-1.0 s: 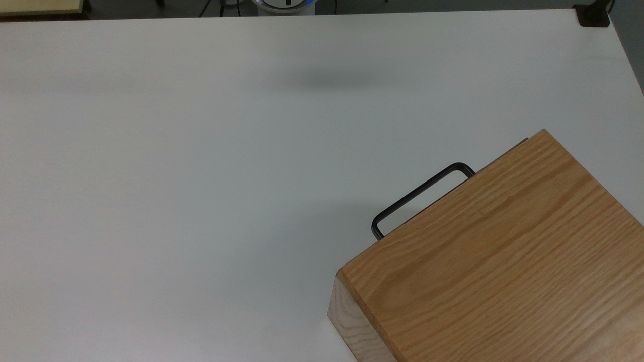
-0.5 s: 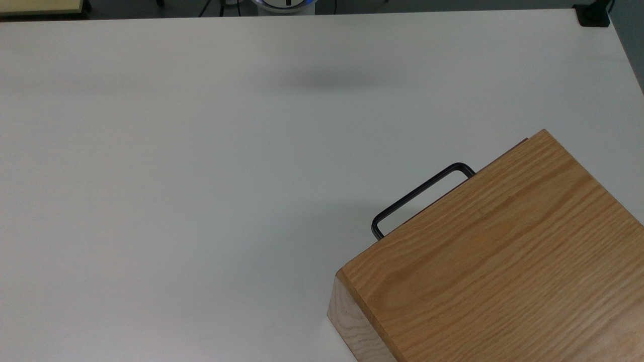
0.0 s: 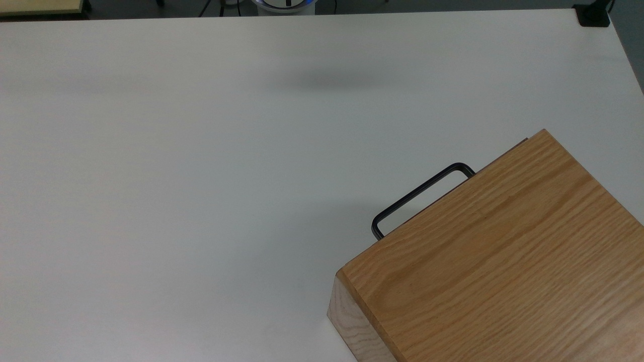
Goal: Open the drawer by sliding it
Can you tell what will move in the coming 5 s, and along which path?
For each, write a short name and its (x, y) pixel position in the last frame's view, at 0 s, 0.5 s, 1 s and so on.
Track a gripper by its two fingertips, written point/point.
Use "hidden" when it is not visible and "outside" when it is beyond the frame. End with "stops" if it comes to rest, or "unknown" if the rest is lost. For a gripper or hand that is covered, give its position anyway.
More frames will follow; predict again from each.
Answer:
wooden drawer with black handle: (481, 276) (481, 276) (481, 276) (481, 276) (481, 276) (481, 276) (480, 275) (473, 265) (456, 246) (422, 207) (387, 168)
gripper: (227, 3)/(286, 3) (227, 4)/(286, 4) (235, 23)/(293, 23) (280, 63)/(332, 74) (348, 127)/(379, 143) (393, 169)/(415, 183) (405, 184)/(428, 197) (415, 195)/(421, 199) (400, 181)/(406, 185) (349, 140)/(355, 144) (313, 105)/(317, 108)

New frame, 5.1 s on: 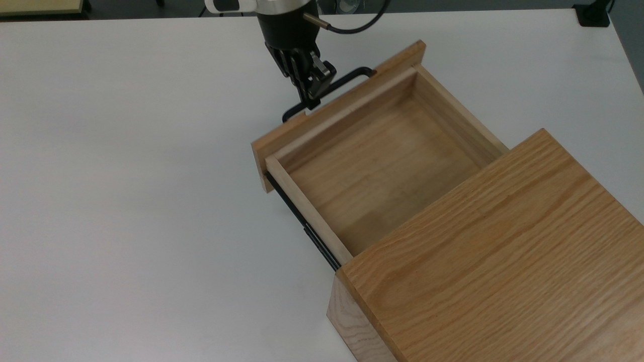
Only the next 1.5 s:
wooden drawer with black handle: (382, 163) (375, 151) stops
gripper: (309, 101)/(314, 105) (284, 83)/(299, 94) (246, 40)/(284, 64) outside/(297, 6)

